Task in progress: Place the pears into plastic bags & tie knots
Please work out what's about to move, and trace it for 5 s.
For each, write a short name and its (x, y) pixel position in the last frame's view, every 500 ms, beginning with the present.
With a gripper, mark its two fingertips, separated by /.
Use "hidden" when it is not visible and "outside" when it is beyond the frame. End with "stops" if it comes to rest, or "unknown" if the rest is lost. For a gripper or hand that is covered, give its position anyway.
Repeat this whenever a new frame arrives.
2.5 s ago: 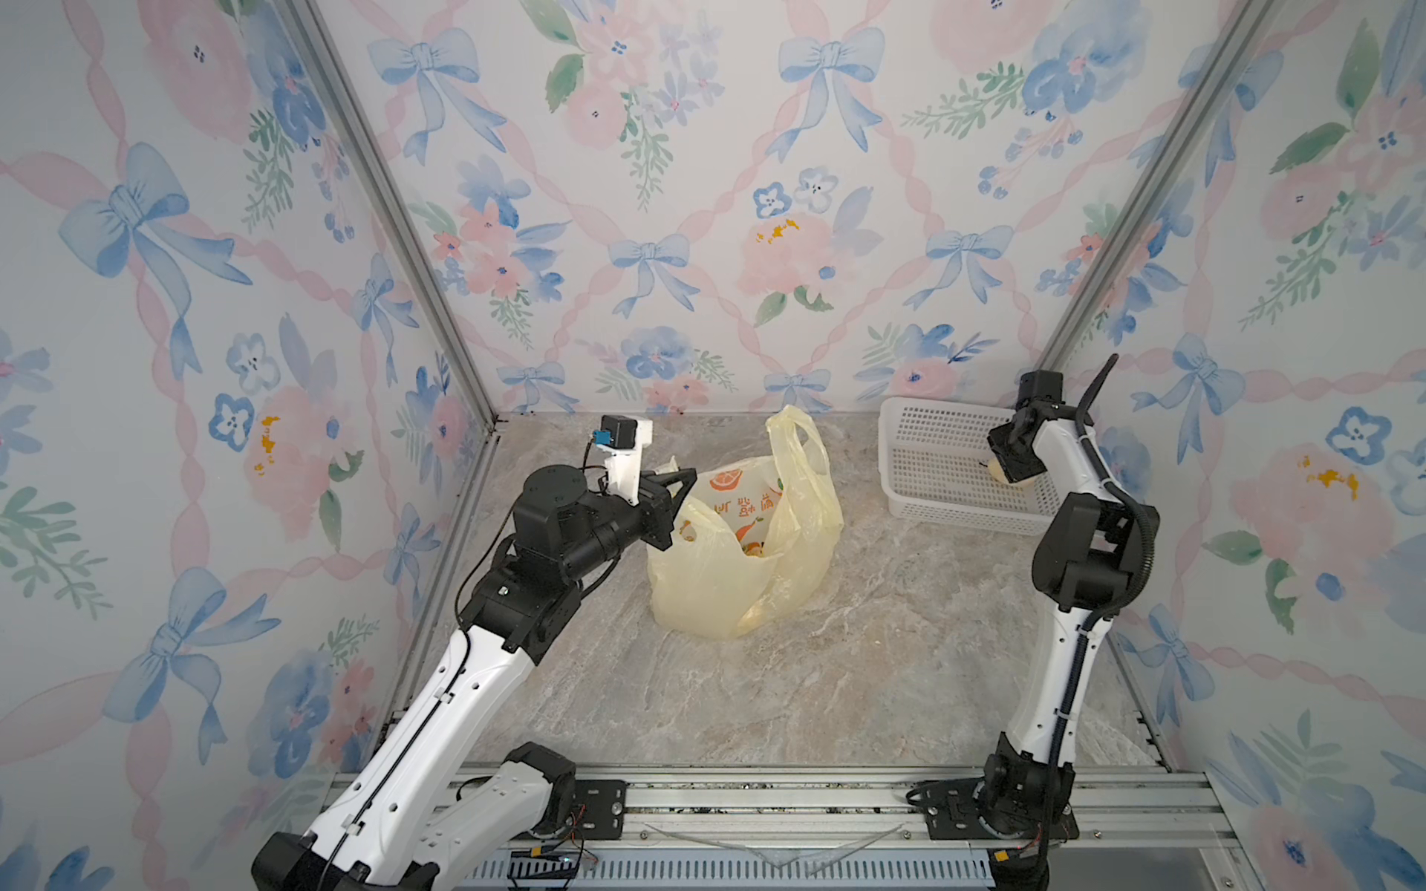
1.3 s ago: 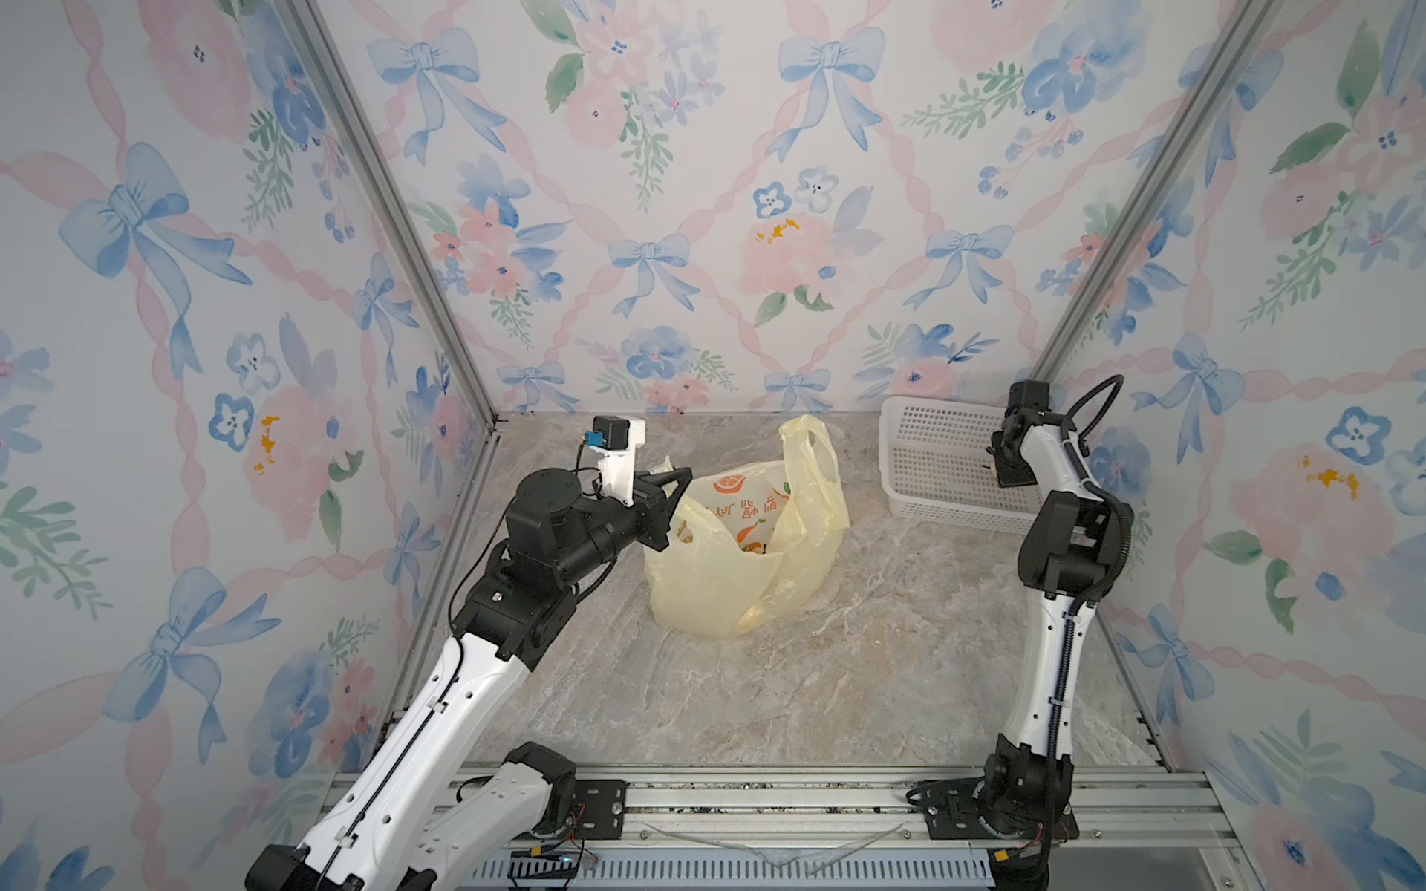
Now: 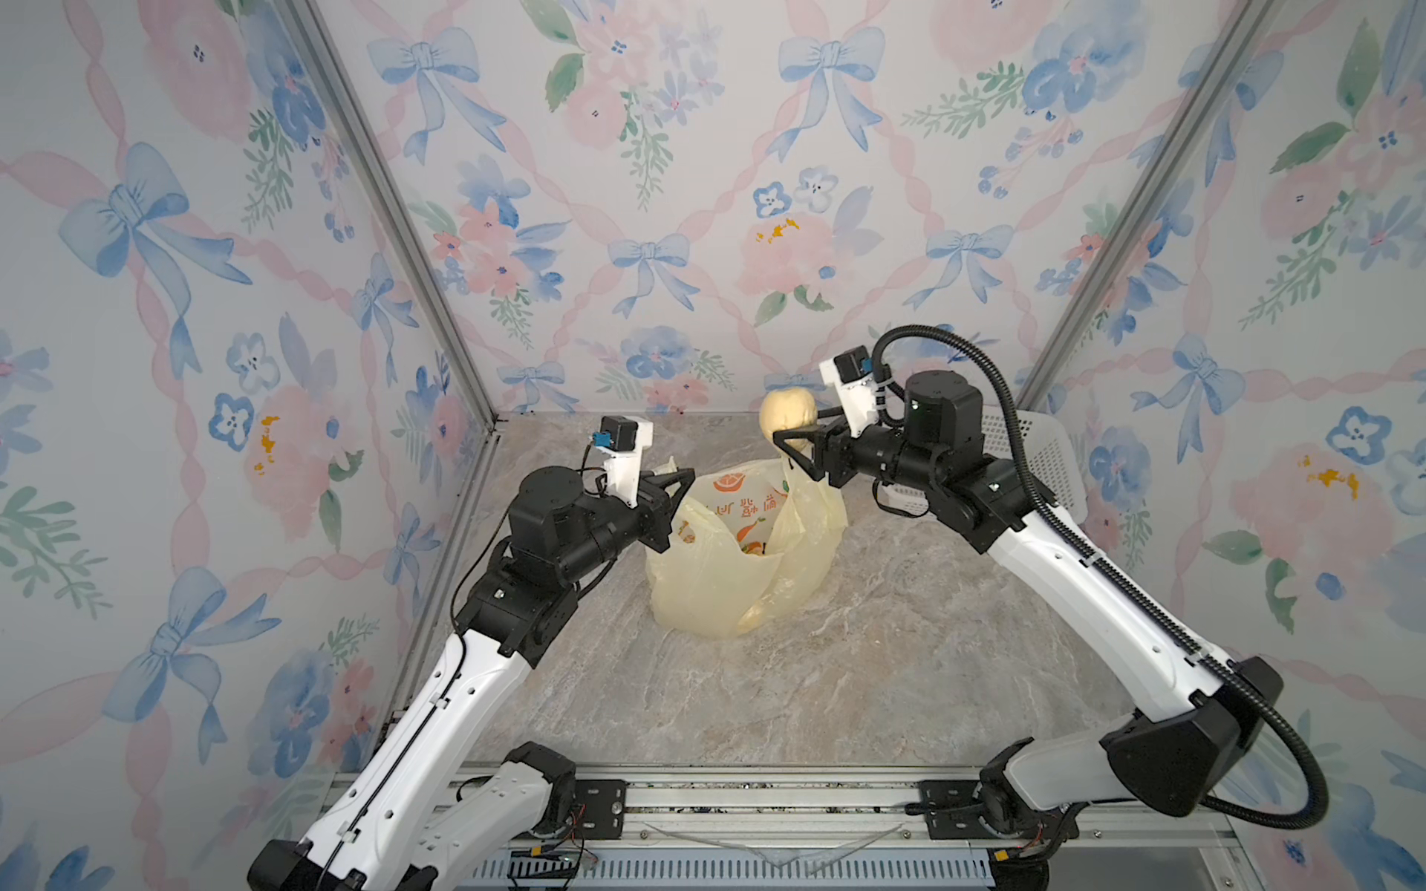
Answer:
pale yellow pear: (787, 414) (735, 501) hidden hidden hidden hidden hidden hidden hidden hidden hidden
robot's left gripper: (690, 473)/(691, 474) (693, 474)/(695, 474) (694, 474)/(695, 474) (701, 470)/(702, 470) (721, 441)/(722, 441) (685, 432)/(718, 449) (607, 436)/(657, 453) (644, 415)/(692, 440) (649, 420)/(689, 445) (706, 444)/(714, 451) (724, 463)/(725, 464)
robot's right gripper: (779, 434)/(803, 419) (729, 540)/(734, 509) (728, 564)/(732, 521) (765, 506)/(776, 457) (720, 513)/(724, 485) (715, 494)/(715, 494) (716, 481)/(717, 480) (716, 499)/(716, 498) (723, 503)/(723, 502) (720, 511)/(720, 510) (722, 496)/(730, 471)

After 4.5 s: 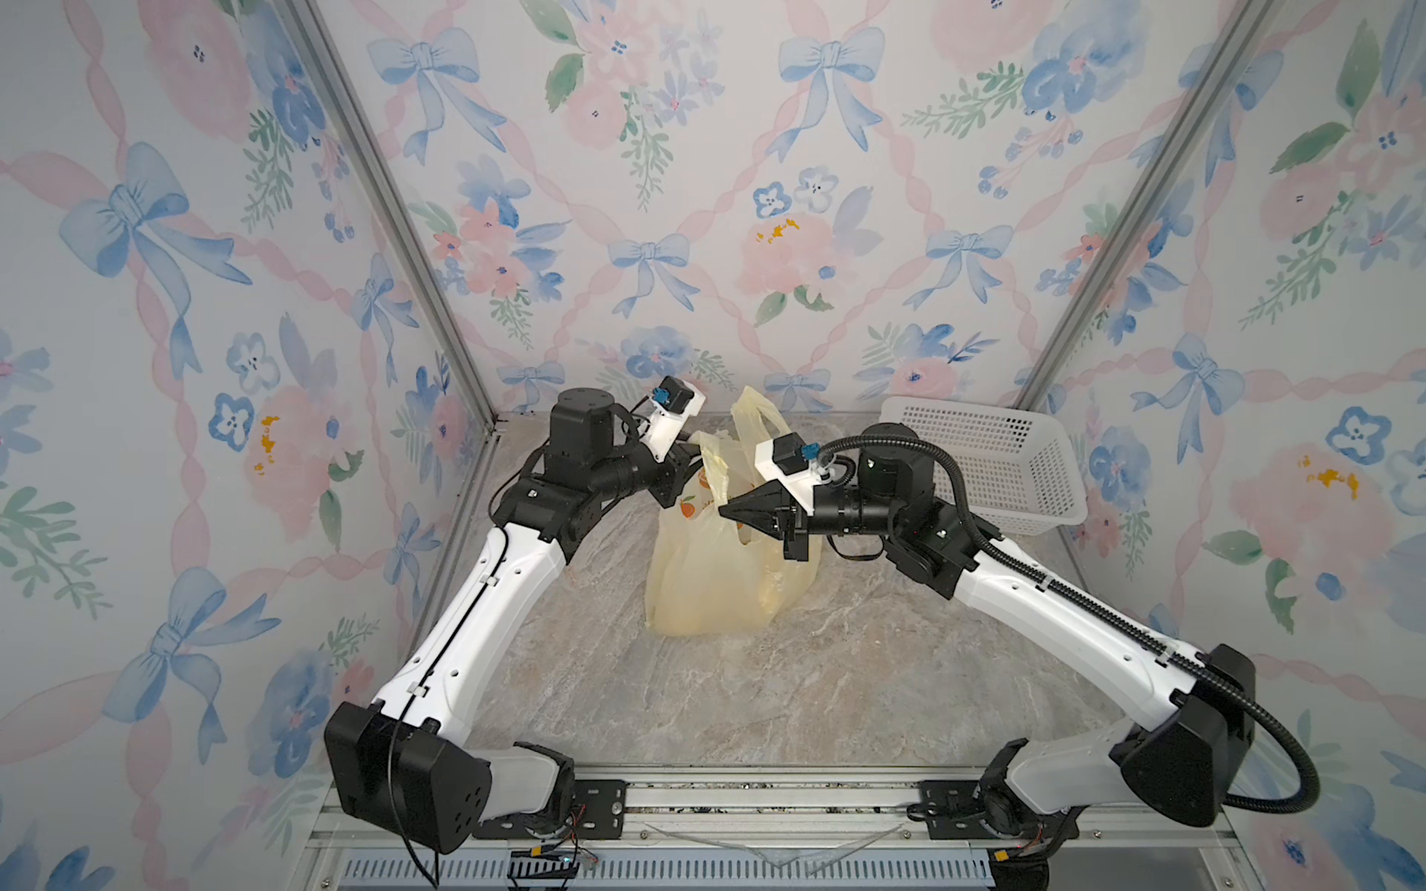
robot's left gripper: (706, 444)/(714, 451) (724, 463)/(725, 464) (726, 467)/(727, 468) (728, 470)/(728, 472) (688, 450)/(717, 493) (734, 441)/(765, 487) (729, 445)/(746, 465) (741, 459)/(742, 460) (744, 466)/(745, 468) (742, 467)/(742, 468) (728, 460)/(729, 461)
robot's right gripper: (720, 511)/(720, 510) (722, 496)/(730, 471) (739, 524)/(742, 463) (724, 467)/(725, 456) (730, 450)/(730, 449) (728, 450)/(728, 449) (728, 449)/(728, 448) (729, 451)/(732, 437) (786, 362)/(810, 340) (767, 427)/(782, 414) (774, 439)/(778, 434)

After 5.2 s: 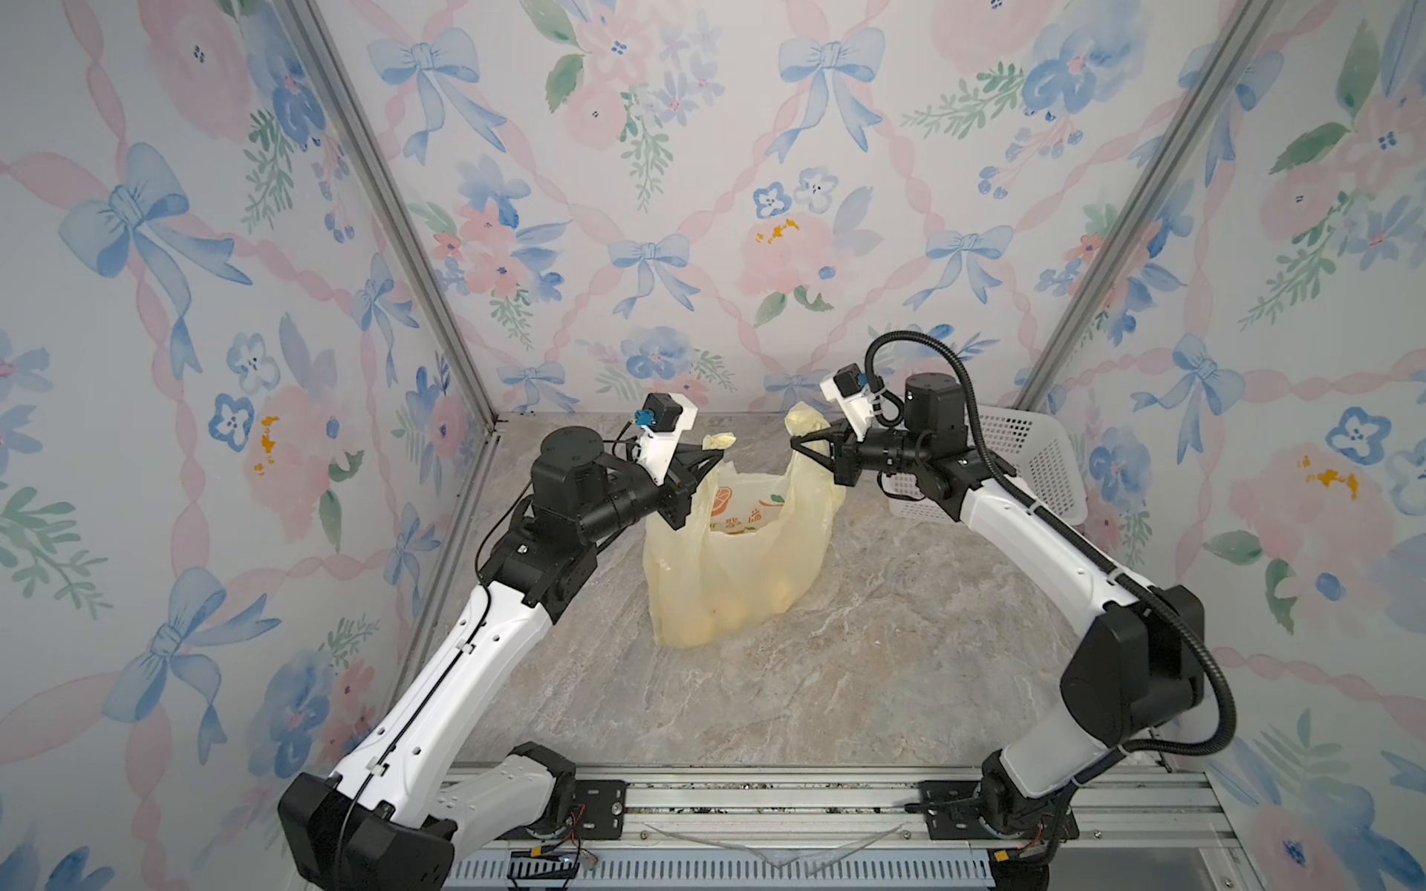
yellow plastic bag: (742, 544) (787, 555) (777, 569) (769, 578) (766, 580) (766, 580) (769, 568) (766, 575) stops
robot's left gripper: (720, 451)/(721, 452) (769, 426)/(769, 427) (758, 467)/(772, 492) (738, 486)/(741, 493) (753, 493)/(764, 516) (731, 474)/(752, 518) (728, 497)/(747, 546) (746, 480)/(763, 533) (754, 495)/(761, 519) (755, 504)/(760, 520) (757, 506)/(761, 522)
robot's right gripper: (791, 443)/(791, 442) (810, 498)/(810, 498) (768, 534)/(768, 533) (767, 537)/(767, 536) (750, 523)/(750, 523) (754, 522)/(754, 521) (763, 506)/(763, 505) (750, 512)/(750, 512) (742, 522)/(743, 518) (770, 535)/(781, 495) (767, 537)/(779, 495)

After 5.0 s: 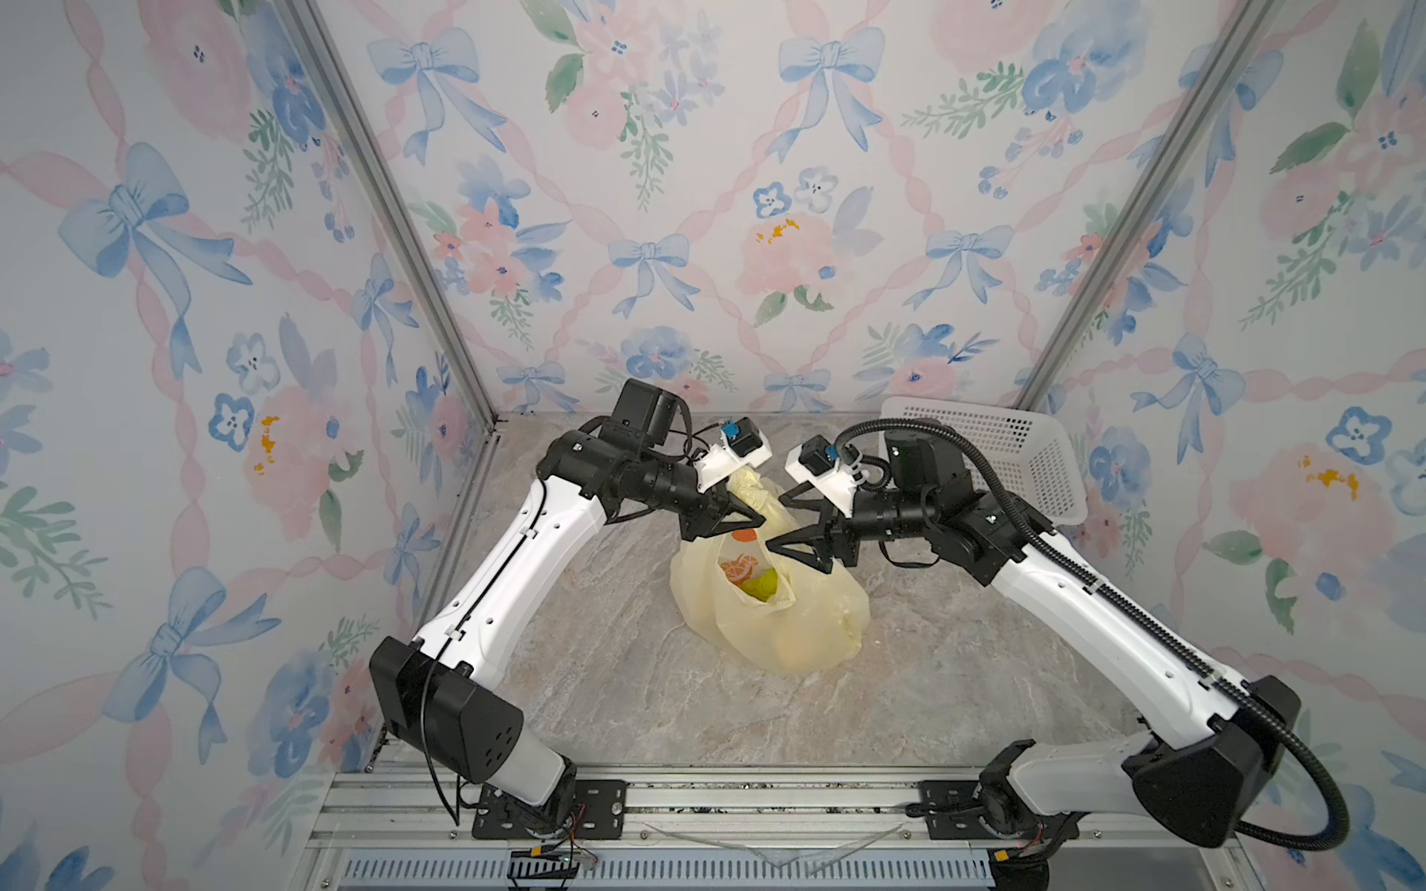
robot's left gripper: (757, 506)/(762, 522) (738, 494)/(752, 535) (766, 517)/(771, 534) (751, 501)/(767, 532) (693, 486)/(724, 529) (703, 494)/(720, 516) (725, 493)/(742, 521) (720, 466)/(741, 513) (749, 476)/(750, 479) stops
robot's right gripper: (768, 544)/(779, 502) (786, 533)/(786, 532) (797, 527)/(797, 526) (798, 553)/(798, 552) (757, 538)/(757, 537) (784, 520)/(784, 519) (772, 516)/(772, 515) (765, 517)/(765, 516) (766, 520)/(767, 514) (809, 465)/(826, 432) (794, 448)/(795, 447)

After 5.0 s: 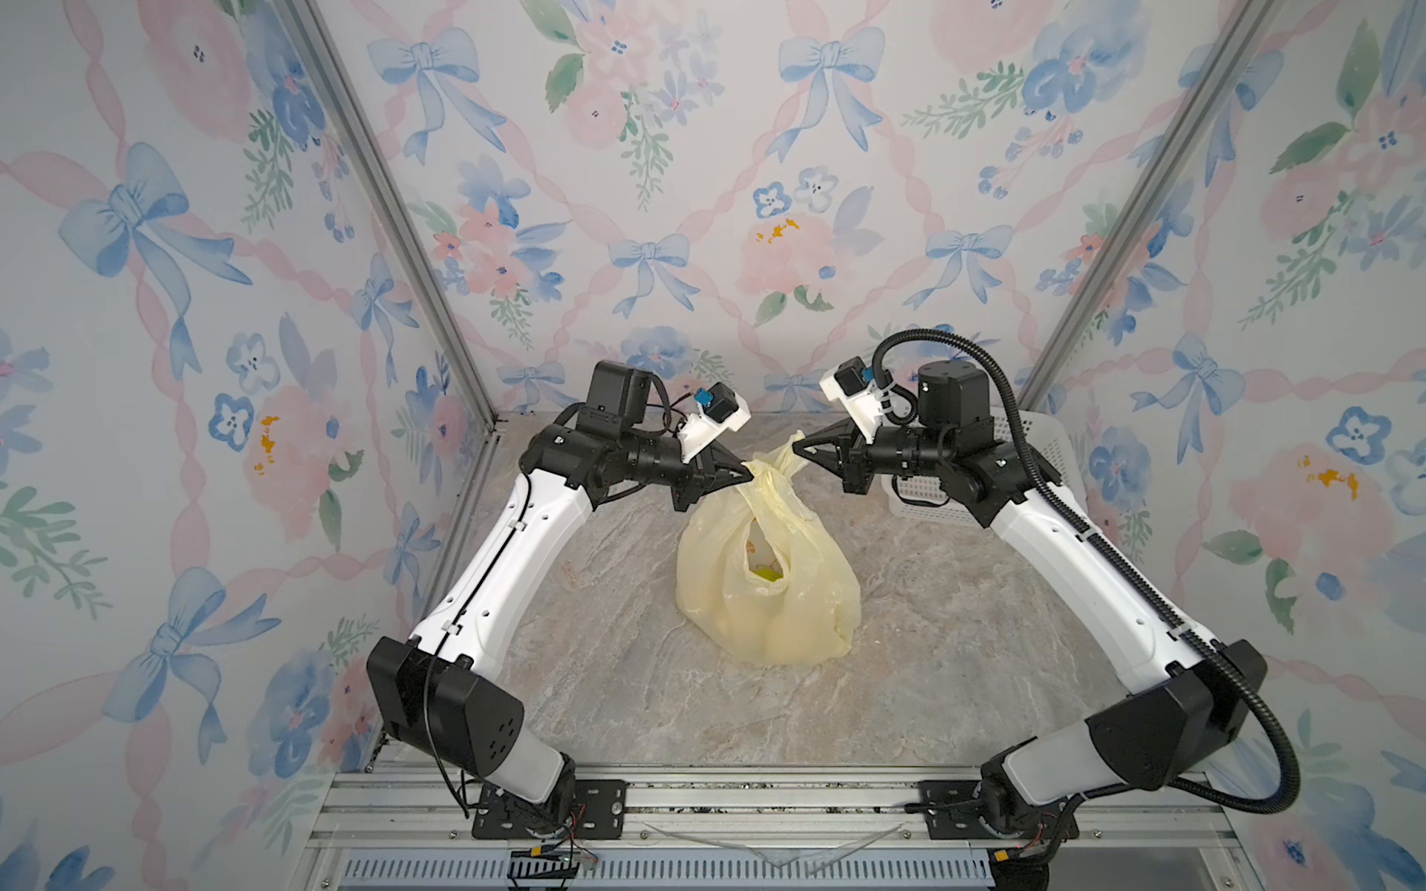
yellow plastic bag: (766, 568) (765, 576) (764, 579) (764, 577) (764, 577) (762, 588) (764, 581) (759, 579) (752, 586) (743, 584) (738, 574)
robot's left gripper: (752, 474)/(752, 475) (751, 470)/(752, 471) (752, 471)/(752, 472) (725, 459)/(745, 484) (712, 512)/(725, 520) (757, 561)/(758, 561) (789, 600)/(790, 601) (678, 516)/(713, 532) (724, 543)/(725, 544) (737, 558)/(738, 558) (737, 577)/(738, 578)
robot's right gripper: (794, 447)/(794, 447) (765, 524)/(765, 523) (734, 567)/(735, 566) (737, 548)/(738, 547) (736, 544)/(737, 544) (755, 542)/(756, 542) (757, 531)/(757, 531) (751, 535)/(751, 535) (719, 555)/(719, 555) (703, 530)/(703, 530) (711, 500)/(712, 499)

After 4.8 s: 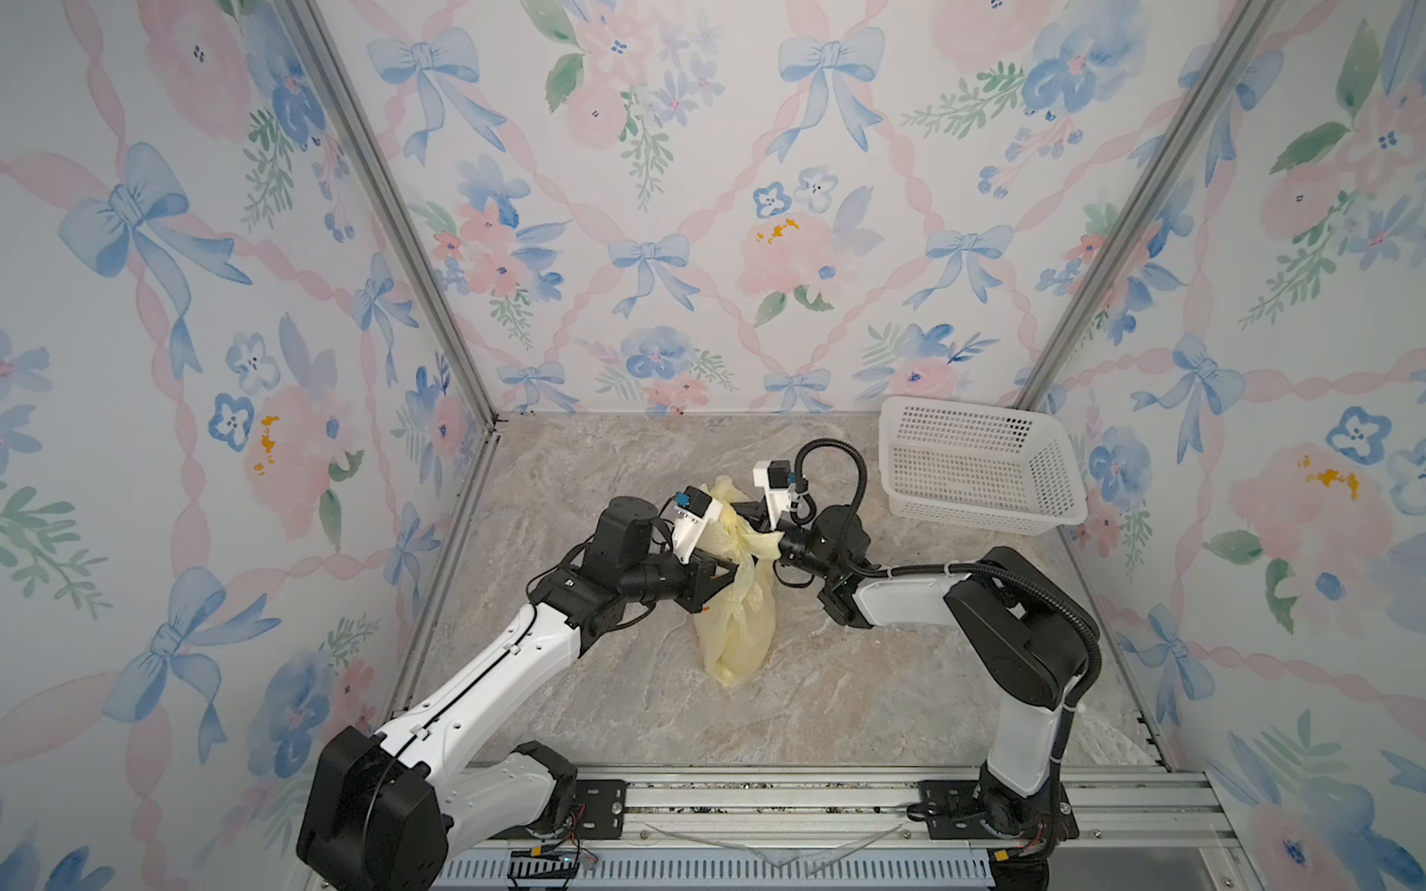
robot's left gripper: (739, 573)/(740, 574) (704, 559)/(720, 566) (696, 501)/(709, 506) (713, 522)/(725, 528) (727, 509)/(741, 517) (739, 506)/(762, 525) (741, 525)/(762, 553) (700, 514)/(724, 542) (707, 534)/(718, 544) (730, 521)/(741, 535) (743, 535)/(758, 560)
robot's right gripper: (705, 507)/(706, 507) (733, 491)/(733, 490) (730, 507)/(730, 506) (722, 525)/(722, 524) (708, 537)/(708, 537) (712, 523)/(712, 522) (729, 496)/(730, 496) (732, 523)/(732, 522) (721, 543)/(721, 542) (703, 548)/(703, 548) (717, 518)/(717, 517)

